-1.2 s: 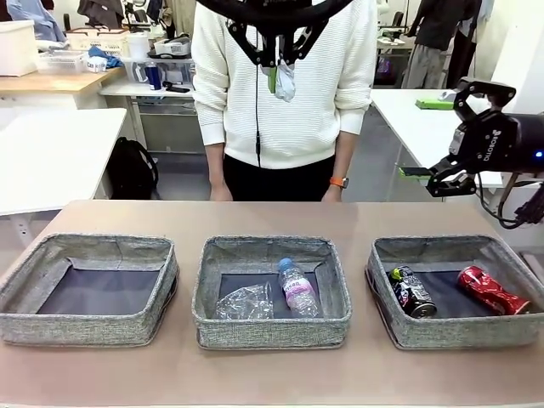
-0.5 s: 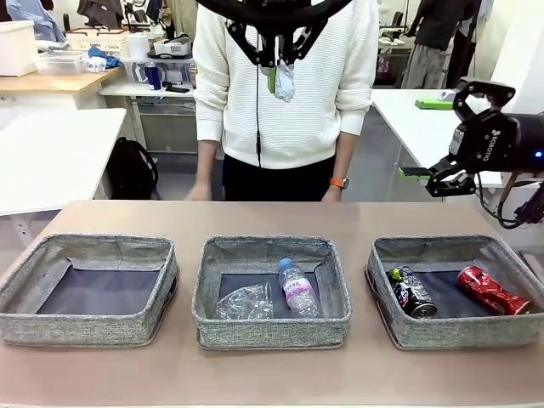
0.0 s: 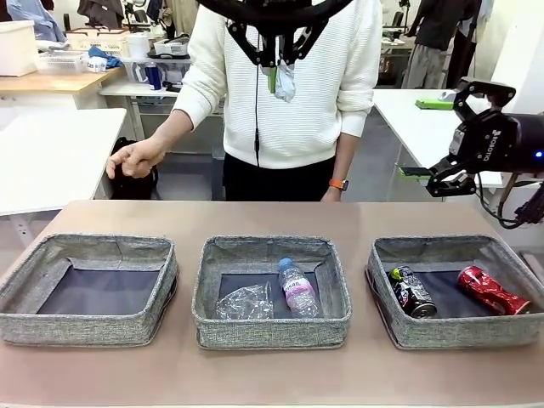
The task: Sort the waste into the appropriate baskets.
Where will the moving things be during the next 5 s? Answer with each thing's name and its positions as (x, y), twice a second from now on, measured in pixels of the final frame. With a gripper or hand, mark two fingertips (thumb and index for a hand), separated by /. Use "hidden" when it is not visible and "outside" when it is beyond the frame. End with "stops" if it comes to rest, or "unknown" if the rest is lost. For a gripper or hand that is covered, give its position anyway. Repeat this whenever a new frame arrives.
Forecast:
crumpled white tissue: (281, 82) (281, 82) (226, 115) (133, 170) (75, 229) (97, 262) (108, 275) (101, 280) (98, 283) stops
hand on the left: (128, 167)/(110, 178) (155, 181)/(121, 196) (167, 186)/(125, 204) (167, 187)/(124, 205) (166, 187)/(124, 208) (165, 188)/(125, 211) (164, 189)/(125, 212) (198, 182)/(186, 193) (214, 196)/(213, 203) (206, 210)/(201, 220) (209, 211)/(203, 222)
hand on the right: (320, 215)/(326, 227) (324, 214)/(328, 225) (325, 214)/(330, 225) (325, 216)/(330, 227) (325, 215)/(330, 226) (324, 215)/(328, 226) (322, 215)/(326, 226) (315, 215)/(320, 226) (302, 211)/(307, 222) (295, 210)/(300, 221) (300, 211)/(305, 223)
robot's left gripper: (282, 90)/(276, 91) (282, 90)/(276, 91) (275, 93)/(269, 93) (142, 161)/(137, 162) (67, 246)/(62, 247) (100, 220)/(51, 232) (118, 218)/(75, 229) (176, 166)/(129, 197) (161, 96)/(152, 152) (159, 94)/(166, 151) (154, 91)/(161, 148)

